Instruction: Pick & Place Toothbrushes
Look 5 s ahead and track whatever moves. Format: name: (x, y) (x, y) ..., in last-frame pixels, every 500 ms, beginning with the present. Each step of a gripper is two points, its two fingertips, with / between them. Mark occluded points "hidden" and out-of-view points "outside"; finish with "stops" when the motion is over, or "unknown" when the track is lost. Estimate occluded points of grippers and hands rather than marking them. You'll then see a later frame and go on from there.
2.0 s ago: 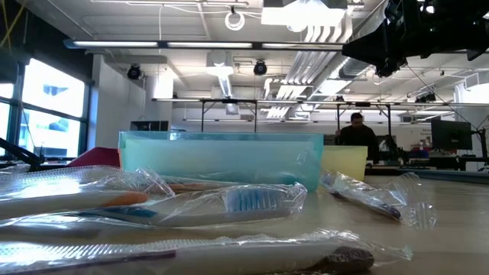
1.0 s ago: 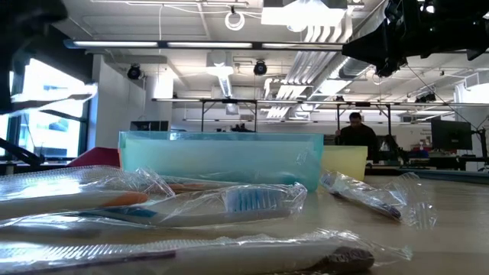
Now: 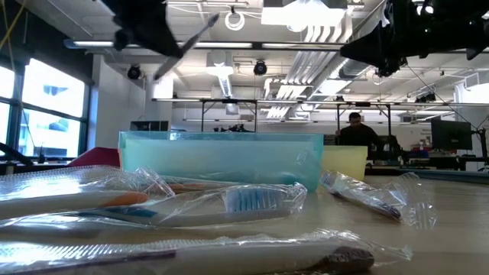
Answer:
wrapped toothbrush: (186, 47) (244, 36) (255, 38) (262, 39) (262, 39) (261, 40) (261, 40) (260, 40) (260, 41) (263, 45) (268, 50)
robot's left gripper: (180, 58)/(181, 58) (242, 44)/(242, 43) (259, 54)/(259, 53) (261, 47)/(261, 46) (261, 48)/(261, 47) (260, 50)/(260, 49) (260, 50)/(260, 49) (260, 55)/(260, 47) (258, 61)/(258, 52) (222, 54)/(220, 46) (169, 48)/(166, 42)
robot's right gripper: (341, 50)/(341, 52) (335, 43)/(333, 46) (312, 42)/(311, 45) (297, 24)/(294, 37) (261, 24)/(261, 37) (258, 26)/(258, 33) (258, 28)/(258, 29) (258, 28)/(258, 29) (257, 30)/(257, 31) (257, 40)/(257, 41) (263, 53)/(263, 53)

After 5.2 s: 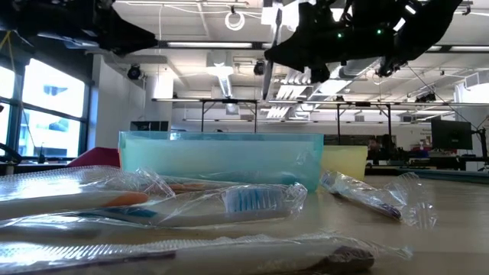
wrapped toothbrush: (271, 53) (284, 74) (296, 95) (300, 113) (304, 131) hidden hidden hidden hidden hidden hidden
robot's left gripper: (158, 42)/(155, 37) (154, 30)/(151, 27) stops
robot's right gripper: (266, 53)/(266, 54) (273, 63)/(273, 64) (295, 98)/(296, 99) (301, 130)/(301, 130) (303, 138)/(305, 139) (303, 138)/(311, 141) (282, 94)/(285, 97) (265, 49)/(265, 49) (258, 27)/(258, 27) (257, 17)/(257, 17) (257, 19)/(257, 19)

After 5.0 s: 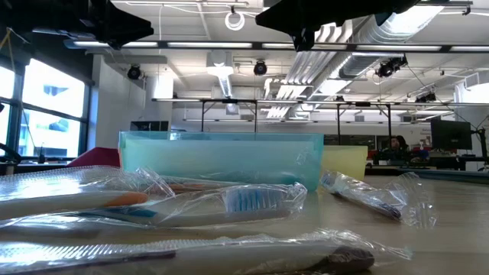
robot's left gripper: (154, 31)/(151, 25) (154, 33)/(151, 26) (154, 35)/(151, 28) (154, 35)/(151, 28) (154, 37)/(151, 30) (154, 37)/(151, 30) (154, 37)/(151, 30) (154, 39)/(151, 31) (153, 41)/(150, 33) stops
robot's right gripper: (257, 19)/(257, 19) (257, 23)/(257, 23) (258, 10)/(258, 10) (282, 20)/(282, 20) (294, 28)/(294, 28) (294, 27)/(294, 28) (328, 78)/(328, 78) (346, 117)/(346, 118) (352, 157)/(375, 173) (336, 169)/(360, 179) (333, 197)/(356, 203)

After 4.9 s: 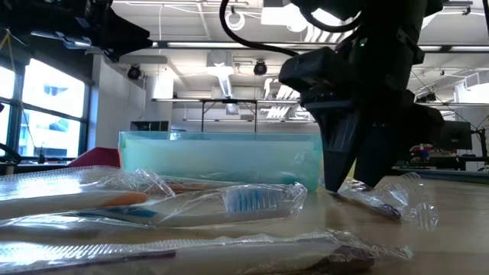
wrapped purple and white toothbrush: (371, 199) (381, 197) (410, 185) (399, 156) (357, 118) (326, 104) (302, 106) (300, 129) (302, 142) hidden hidden
translucent blue plastic bin: (221, 162) (207, 161) (197, 161) stops
robot's right gripper: (331, 196)/(355, 203) (359, 202)/(369, 203) (383, 202)/(384, 202) (408, 145)/(409, 145) (352, 99)/(353, 99) (307, 102)/(307, 103) (302, 108)/(302, 108) (303, 130)/(303, 130) (304, 143)/(304, 143) (300, 143)/(307, 143) (294, 128)/(298, 129)

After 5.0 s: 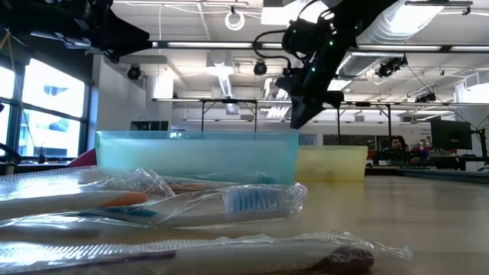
robot's left gripper: (153, 45)/(150, 37) (153, 44)/(150, 36) (153, 43)/(150, 36) (153, 43)/(150, 35) (154, 37)/(151, 29) (154, 39)/(151, 30) (156, 59)/(154, 50) (166, 61)/(166, 53) (173, 72)/(176, 63) (158, 72)/(167, 66) (127, 60)/(141, 54)
robot's right gripper: (294, 128)/(298, 129) (291, 111)/(291, 111) (279, 103)/(280, 104) (258, 76)/(258, 77) (245, 48)/(245, 48) (249, 52)/(249, 52) (275, 36)/(275, 37) (313, 30)/(313, 30) (342, 12)/(342, 12) (340, 37)/(340, 37) (336, 40)/(336, 40)

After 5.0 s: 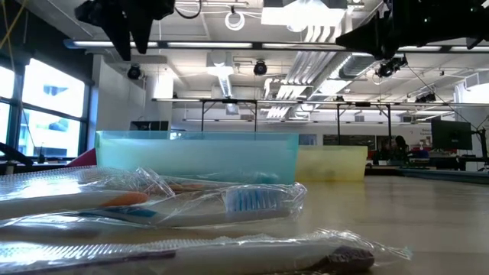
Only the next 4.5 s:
robot's left gripper: (127, 60)/(141, 54) (130, 73)/(138, 67) (134, 69)/(142, 58) (167, 63)/(168, 52) (162, 64)/(163, 53) (129, 57)/(129, 50) (80, 86)/(81, 71) (89, 84)/(98, 68) (54, 81)/(72, 64) outside
robot's right gripper: (336, 40)/(336, 40) (334, 35)/(334, 35) (335, 29)/(335, 29) (334, 29)/(334, 29) (334, 29)/(334, 29) (333, 31)/(333, 31) (333, 31)/(333, 31) (333, 31)/(333, 31) (333, 32)/(333, 32) (333, 37)/(333, 37)

